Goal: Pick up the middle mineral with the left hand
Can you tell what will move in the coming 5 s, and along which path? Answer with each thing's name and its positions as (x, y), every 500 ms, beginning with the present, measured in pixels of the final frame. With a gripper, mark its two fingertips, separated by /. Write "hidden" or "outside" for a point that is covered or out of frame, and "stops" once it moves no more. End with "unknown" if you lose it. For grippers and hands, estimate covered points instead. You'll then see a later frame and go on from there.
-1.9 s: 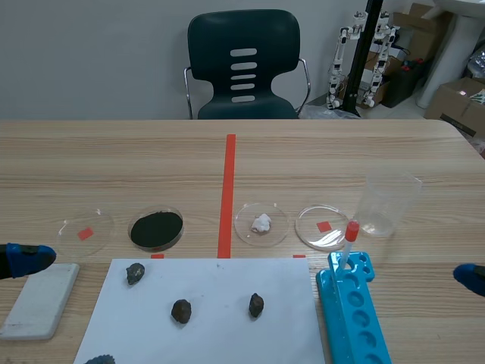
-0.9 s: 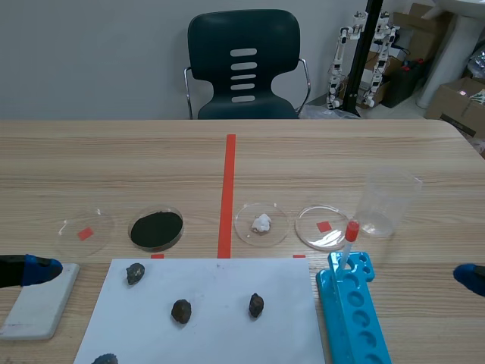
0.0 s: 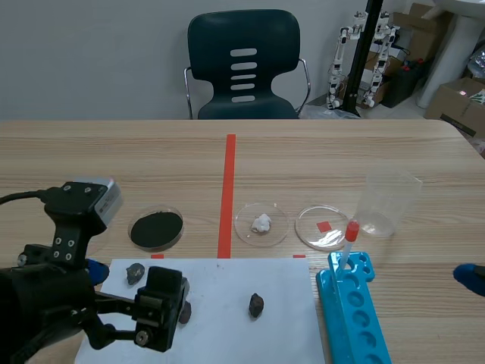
robot's left gripper: (110, 276)/(179, 288) (133, 262)/(206, 261) (135, 306)/(205, 303) (139, 312)/(206, 309) (140, 311)/(208, 308) (140, 313)/(208, 311) (151, 313)/(196, 311) (157, 310)/(190, 308) (159, 311)/(193, 310) (169, 311)/(184, 311) (173, 310)/(183, 309)

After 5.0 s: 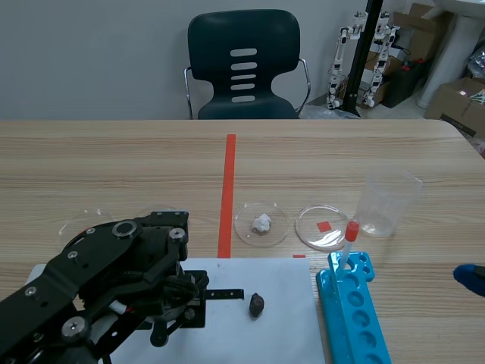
dark brown mineral: hidden hidden hidden (179, 309) (179, 309) hidden hidden hidden hidden hidden (128, 227)
robot's left gripper: (173, 310)/(183, 309) (165, 300)/(167, 300) (165, 301)/(167, 301) (148, 318)/(182, 317) (154, 305)/(193, 303) (157, 314)/(197, 312) (161, 303)/(200, 301) (163, 307)/(197, 305) (173, 308)/(187, 307) (170, 290)/(183, 289) (139, 233)/(153, 237)

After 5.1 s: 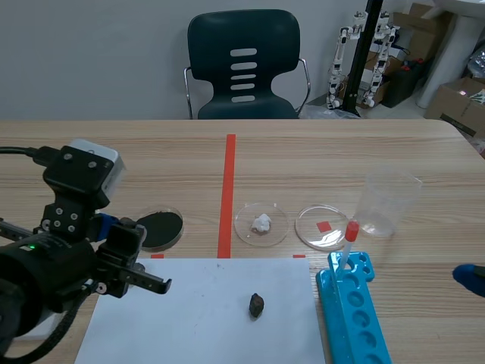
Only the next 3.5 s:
dark brown mineral: (128, 227) (101, 233) (110, 194) stops
robot's left gripper: (126, 229)/(140, 234) (94, 234)/(110, 244) (103, 197)/(122, 208) stops

